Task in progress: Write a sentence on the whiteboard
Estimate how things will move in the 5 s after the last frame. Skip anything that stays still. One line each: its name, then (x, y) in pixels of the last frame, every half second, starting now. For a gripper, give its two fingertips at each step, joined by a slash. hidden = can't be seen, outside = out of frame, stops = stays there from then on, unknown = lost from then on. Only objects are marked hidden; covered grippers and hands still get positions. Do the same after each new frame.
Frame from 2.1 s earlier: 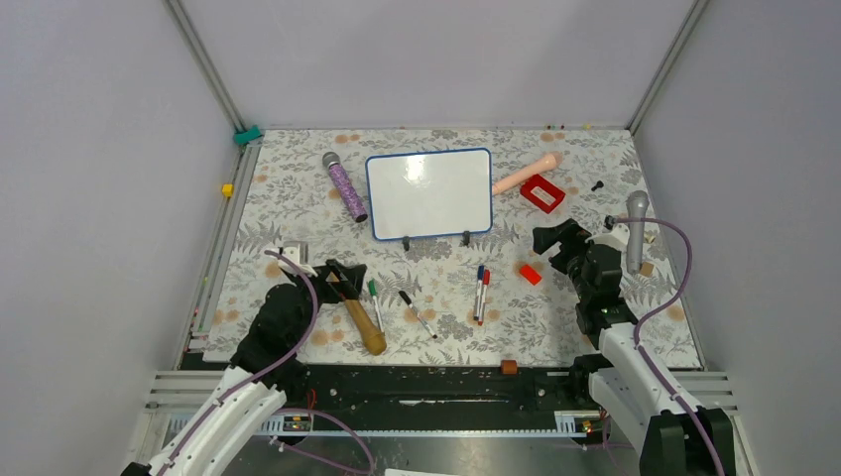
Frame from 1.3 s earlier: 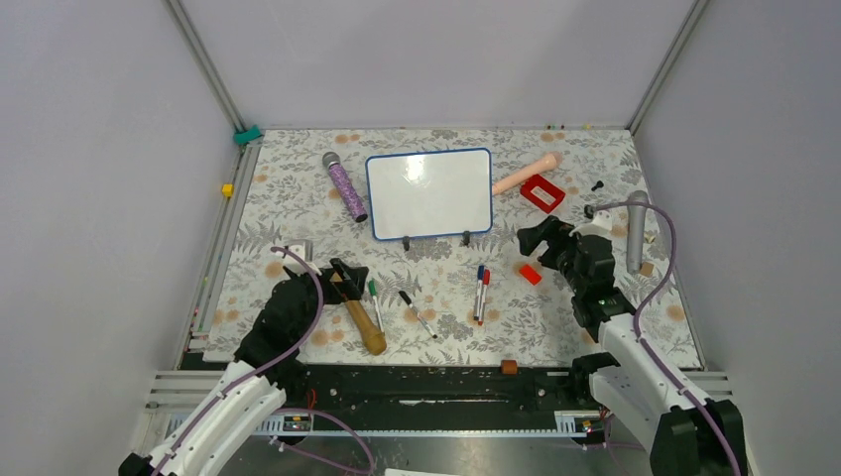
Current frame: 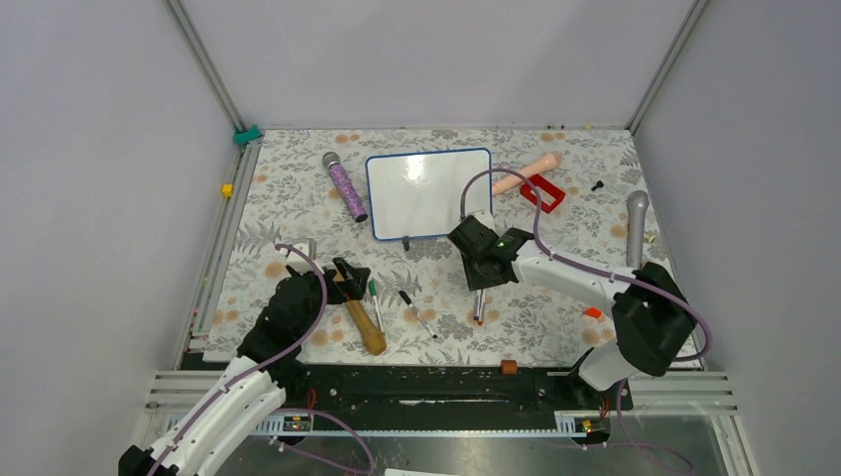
blue marker: (478, 292) (475, 292) (467, 289) (458, 285) (449, 289) (447, 292) (447, 292) (445, 286) (439, 270) (439, 260) (439, 259)
blue marker cap: hidden hidden hidden (448, 263) (437, 269) (433, 274) (433, 274) (430, 268) (421, 253) (420, 244) (420, 243)
red marker: (484, 297) (536, 324) (618, 367) hidden hidden hidden hidden hidden hidden hidden hidden
robot's left gripper: (335, 271)/(368, 269) (336, 272)/(369, 270) (337, 273)/(369, 270) (363, 256)/(391, 255) (421, 271)/(434, 263) (428, 267)/(438, 262) (425, 267)/(438, 261) (433, 267)/(434, 267) (422, 252)/(423, 251) (421, 234)/(420, 233) (421, 234)/(420, 233)
robot's right gripper: (476, 283)/(488, 280) (471, 294)/(482, 291) (474, 291)/(474, 291) (453, 282)/(453, 282) (446, 286)/(446, 286) (445, 292)/(445, 292) (443, 289)/(443, 289) (443, 290)/(443, 290) (440, 282)/(459, 267) (430, 257)/(442, 253) (432, 251)/(434, 251)

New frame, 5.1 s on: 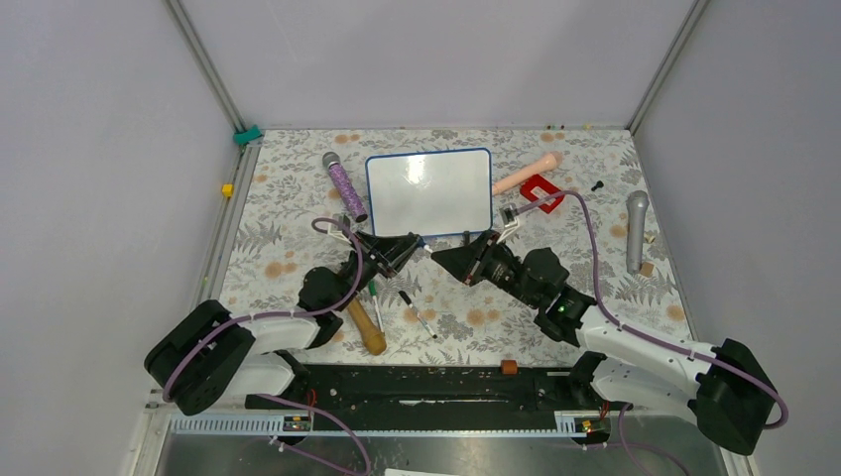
blue marker: (439, 259) (448, 264) (461, 266) (474, 268) (459, 264) (461, 264) (473, 255) (468, 206) (470, 171) (471, 197) (458, 197)
blue marker cap: (419, 243) hidden hidden hidden (352, 271) stops
robot's left gripper: (419, 236)/(419, 235) (341, 213)/(341, 212) (331, 256)/(333, 254) (334, 264)/(337, 262) (327, 265)/(348, 253) (326, 259)/(348, 250) (323, 259)/(345, 251) (322, 259)/(344, 250) (321, 257)/(346, 249) (325, 239)/(348, 228) (335, 195)/(347, 175)
robot's right gripper: (433, 253)/(435, 253) (455, 257)/(456, 257) (458, 258)/(460, 258) (458, 260)/(461, 261) (447, 261)/(449, 261) (449, 262)/(452, 262) (461, 259)/(464, 260) (465, 197)/(469, 198) (456, 161)/(459, 162) (460, 191)/(463, 192) (450, 196)/(453, 196)

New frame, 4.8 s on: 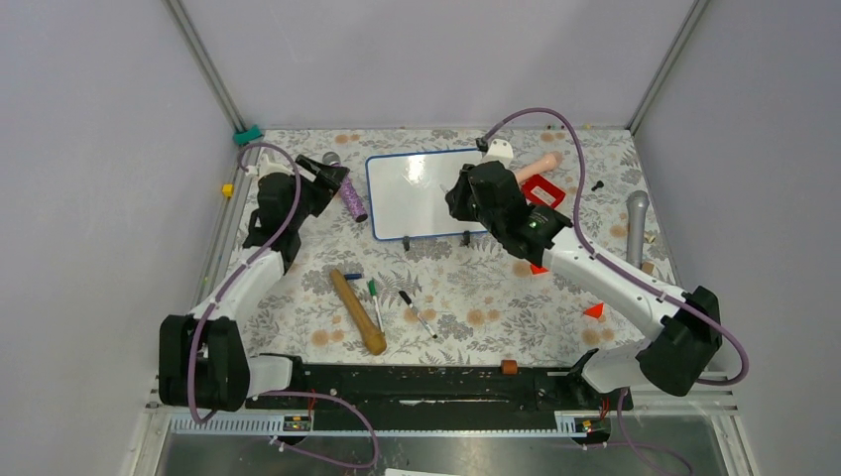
blue-framed whiteboard: (430, 193) (430, 193) (430, 193) (430, 193) (431, 195) (436, 195) (441, 200) (447, 222) stops
blue marker: (460, 197) (452, 197) (433, 193) (430, 193) (430, 195) (432, 194) (448, 189) (465, 190) stops
robot's left gripper: (332, 189)/(345, 170) (341, 190)/(362, 180) (362, 192)/(379, 186) (377, 184)/(384, 182) (380, 181)/(385, 179) (386, 178)/(387, 178) (392, 190)/(392, 190) (400, 212)/(400, 212) (393, 207)/(397, 214) (371, 194)/(388, 203) (365, 197)/(384, 211)
robot's right gripper: (449, 196)/(452, 196) (442, 195)/(445, 195) (424, 191)/(427, 191) (423, 191)/(426, 191) (422, 193)/(425, 192) (423, 193)/(426, 192) (441, 184)/(445, 183) (461, 188)/(464, 188) stops

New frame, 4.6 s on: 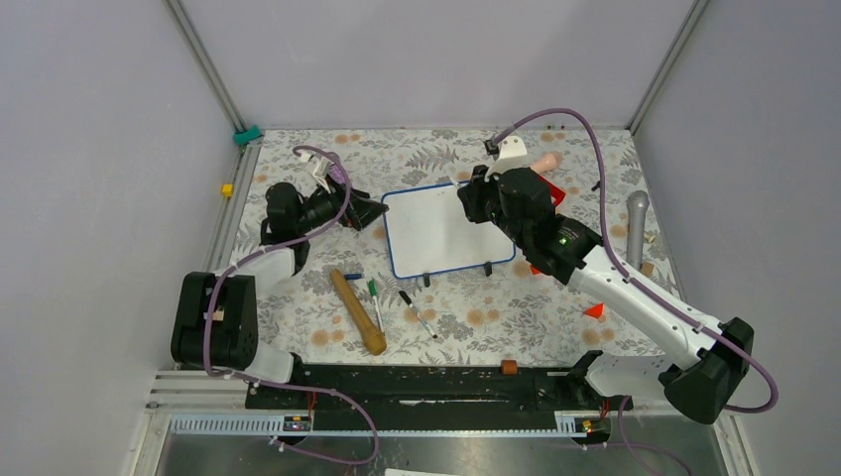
blue marker: (465, 192) (466, 196) (465, 200) (457, 207) (456, 208) (457, 207) (457, 206) (459, 209) (459, 209) (463, 213) (458, 217)
robot's left gripper: (369, 195)/(387, 205) (367, 199)/(385, 211) (367, 195)/(385, 206) (374, 207)/(390, 215) (384, 201)/(392, 211) (390, 199)/(394, 209) (395, 205)/(397, 213) (396, 210)/(398, 215) stops
robot's right gripper: (460, 190)/(464, 190) (464, 192)/(467, 191) (462, 196)/(465, 196) (449, 202)/(452, 201) (449, 203)/(452, 202) (451, 202)/(455, 201) (452, 202)/(455, 201) (455, 204)/(458, 204) (455, 205)/(458, 204) (459, 206)/(462, 205) (451, 204)/(455, 203)

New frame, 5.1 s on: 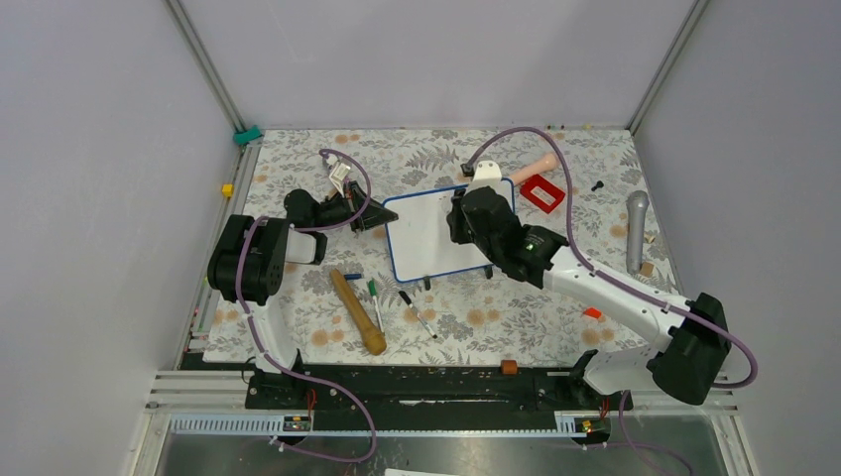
blue marker: (455, 221) (440, 234) (440, 224) (438, 221) (434, 223) (423, 221) (415, 219) (412, 218) stops
robot's right gripper: (449, 217)/(453, 216) (435, 231)/(438, 231) (437, 213)/(441, 212) (438, 215)/(441, 214) (432, 221)/(435, 220) (417, 220)/(420, 219) (413, 220)/(416, 219) stops

